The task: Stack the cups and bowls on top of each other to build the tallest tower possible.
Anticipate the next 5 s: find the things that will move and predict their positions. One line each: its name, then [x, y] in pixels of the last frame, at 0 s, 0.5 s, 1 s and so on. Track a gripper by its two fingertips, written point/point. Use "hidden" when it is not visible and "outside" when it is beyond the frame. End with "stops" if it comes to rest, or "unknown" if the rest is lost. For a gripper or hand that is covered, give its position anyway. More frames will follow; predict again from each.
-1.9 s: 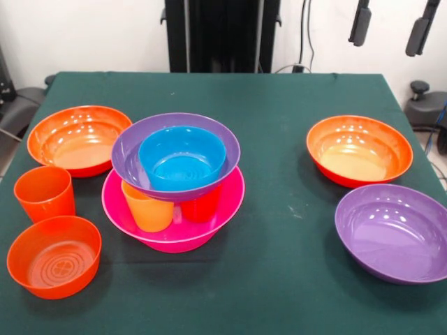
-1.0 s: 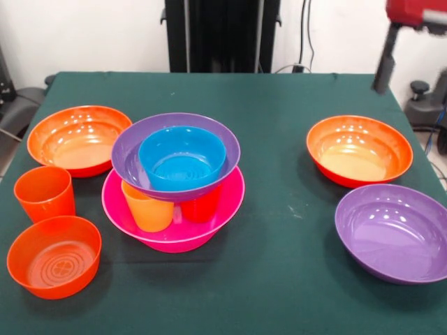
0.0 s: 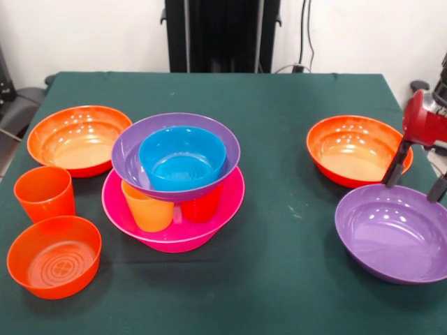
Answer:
gripper: [429, 202]/[396, 191] [428, 186]/[397, 174] outside/[440, 157] outside outside/[432, 160] [430, 179]/[404, 170] [407, 181]/[384, 173] [404, 182]/[383, 174] [407, 184]/[384, 176] [397, 181]/[393, 180] [402, 170]/[401, 169]

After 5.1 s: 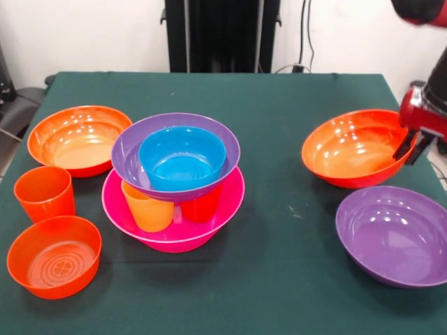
orange bowl: [358, 149] [322, 111] [262, 73] [226, 54] [212, 93] [195, 126] [191, 133] [193, 135] [193, 133] [188, 115] [174, 95]
gripper: [402, 157]/[402, 157] [364, 125]/[364, 125] [305, 78]/[305, 78] [279, 88]/[279, 88] [257, 142]/[257, 142] [242, 162]/[242, 162] [237, 166]/[237, 166] [239, 168]/[239, 168] [239, 163]/[239, 163] [231, 141]/[231, 141] [215, 123]/[215, 123]

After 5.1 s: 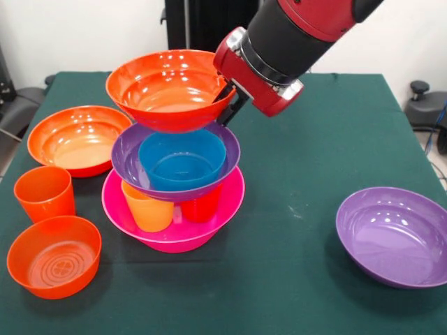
orange bowl: [171, 91] [162, 100] [162, 104] [167, 107] [178, 116] [186, 128] [183, 136] stops
gripper: [213, 123]/[213, 123] [208, 133]/[208, 133] [207, 134]/[207, 134] [211, 136]/[211, 136] [230, 148]/[230, 148] [234, 161]/[234, 161] [230, 169]/[230, 169] [230, 167]/[230, 167] [230, 167]/[230, 167] [230, 167]/[230, 167] [241, 175]/[217, 156]

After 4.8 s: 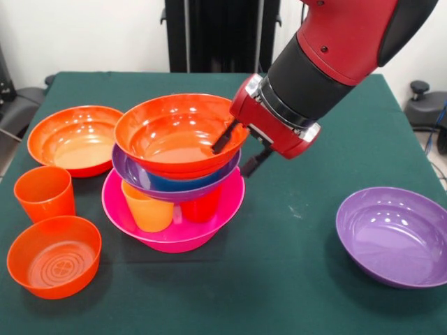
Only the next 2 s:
gripper: [234, 171]/[225, 163] [241, 175]/[217, 156] [241, 168]/[217, 148] [244, 143]/[219, 121] [272, 131]/[243, 111]

